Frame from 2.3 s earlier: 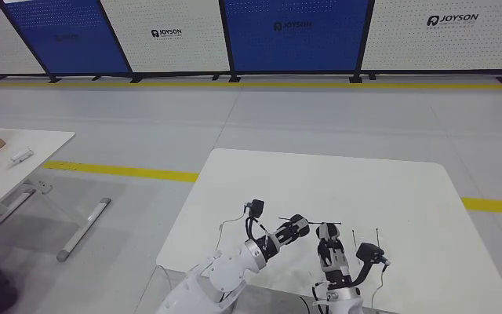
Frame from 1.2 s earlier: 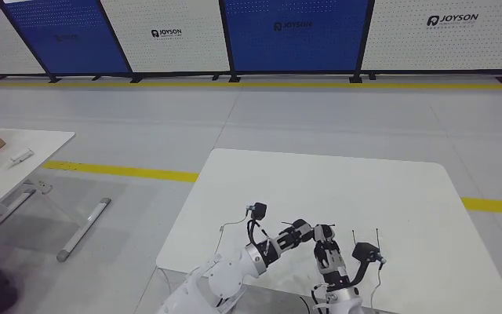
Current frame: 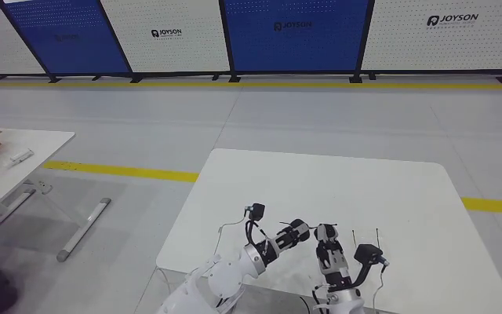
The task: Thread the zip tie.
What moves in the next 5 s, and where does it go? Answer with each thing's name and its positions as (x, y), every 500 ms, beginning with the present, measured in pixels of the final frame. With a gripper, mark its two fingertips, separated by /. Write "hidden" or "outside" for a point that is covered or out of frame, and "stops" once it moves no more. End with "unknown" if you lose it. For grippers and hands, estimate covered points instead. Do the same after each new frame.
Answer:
black zip tie: (318, 227) (322, 227) (325, 227) (328, 227) (327, 227) (328, 225) (327, 219) (326, 214) (329, 215) stops
robot's left gripper: (309, 224)/(309, 224) (308, 225)/(311, 223) (300, 228)/(313, 221) (309, 223)/(310, 223) (311, 225)/(311, 225) (309, 220)/(309, 220) (306, 214)/(306, 214) (305, 212)/(305, 212) (309, 214)/(309, 214) stops
robot's right gripper: (319, 223)/(319, 223) (320, 224)/(320, 224) (326, 224)/(326, 224) (329, 224)/(329, 224) (327, 225)/(328, 225) (320, 228)/(347, 231) (327, 226)/(356, 230) (328, 224)/(369, 229) (315, 231)/(354, 229) (311, 229)/(346, 228) (310, 227)/(330, 226)

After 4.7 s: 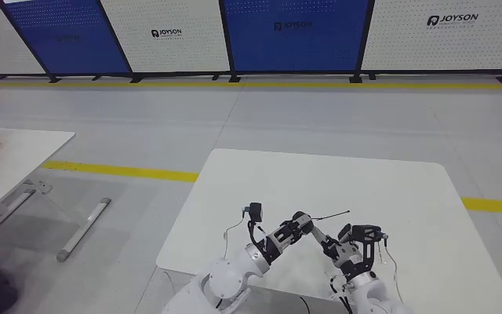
black zip tie: (304, 220) (304, 221) (307, 224) (307, 225) (309, 225) (310, 225) (312, 226) (314, 228) (315, 230) (312, 228) (306, 223)
black zip tie: (331, 216) (331, 217) (333, 221) (333, 221) (334, 222) (333, 223) (329, 225) (324, 228) (321, 229) (315, 228) (306, 223)
robot's left gripper: (311, 215)/(311, 215) (311, 216)/(311, 216) (313, 219)/(313, 219) (313, 219)/(313, 219) (314, 219)/(314, 219) (316, 220)/(316, 220) (319, 221)/(319, 221) (320, 223)/(320, 223) (321, 225)/(322, 225) (322, 226)/(322, 226) (313, 217)/(313, 217)
robot's right gripper: (309, 229)/(343, 228) (309, 227)/(327, 226) (309, 225)/(324, 225) (312, 224)/(322, 223) (314, 224)/(320, 223) (317, 223)/(318, 223) (315, 224)/(316, 224) (312, 227)/(312, 227) (310, 228)/(311, 228) (311, 230)/(311, 230) (312, 227)/(314, 227)

